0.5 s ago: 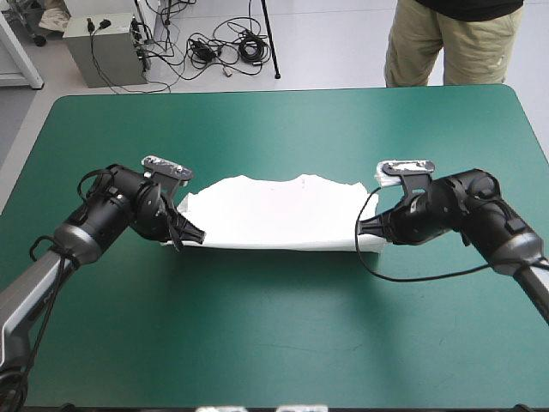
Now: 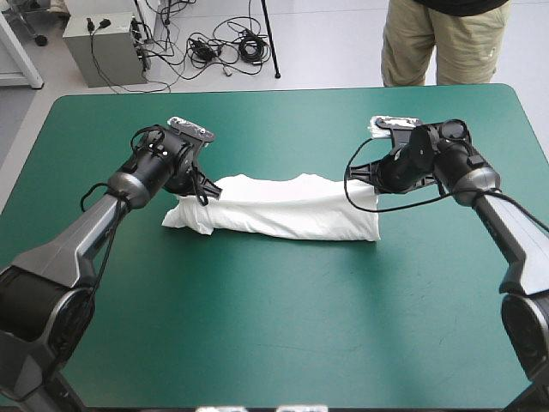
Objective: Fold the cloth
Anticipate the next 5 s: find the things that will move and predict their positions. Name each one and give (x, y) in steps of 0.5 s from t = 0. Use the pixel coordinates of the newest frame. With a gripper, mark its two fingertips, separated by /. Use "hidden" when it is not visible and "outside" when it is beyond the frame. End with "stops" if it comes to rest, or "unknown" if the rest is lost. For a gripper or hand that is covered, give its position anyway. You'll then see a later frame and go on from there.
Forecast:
white cloth: (278, 209) (278, 207) (279, 205) (279, 204) (279, 204) (279, 204) (278, 204) (276, 204) (274, 192) (271, 190) (264, 190)
left gripper: (182, 194)/(187, 197) (182, 183)/(194, 188) (182, 173)/(201, 180) (194, 168)/(215, 176) (242, 190)/(254, 194) (270, 207)/(275, 209) (271, 208)/(276, 210) (271, 208)/(276, 210) (271, 208)/(276, 210) (255, 200)/(260, 202) (201, 192)/(207, 195)
right gripper: (374, 188)/(378, 190) (374, 183)/(387, 185) (374, 178)/(396, 180) (375, 175)/(404, 177) (377, 178)/(406, 179) (372, 188)/(402, 192) (361, 201)/(383, 206) (349, 208)/(355, 211) (335, 171)/(339, 174) (325, 166)/(329, 170) (310, 170)/(314, 173)

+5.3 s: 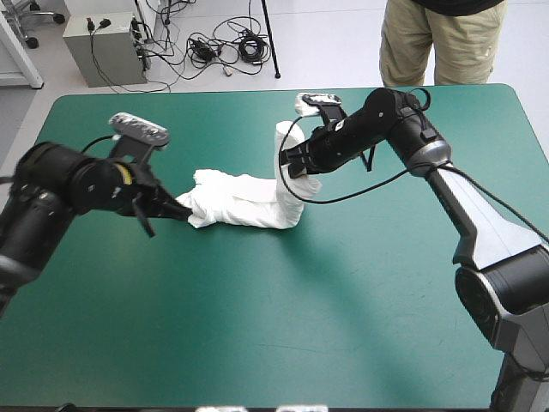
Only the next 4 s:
white cloth: (253, 190) (241, 192) (234, 197) (234, 197) (239, 198) (260, 204) (282, 209) (384, 212) (468, 227)
left gripper: (150, 194)/(156, 197) (111, 234)/(117, 236) (124, 236)/(130, 239) (124, 236)/(131, 239) (125, 236)/(132, 239) stops
right gripper: (289, 173)/(293, 175) (238, 175)/(243, 178) (215, 181)/(235, 181) (246, 181)/(270, 178) (268, 191)/(291, 187) (295, 205)/(309, 203) (323, 219)/(328, 219) (429, 224)/(434, 224) (513, 254)/(518, 255)

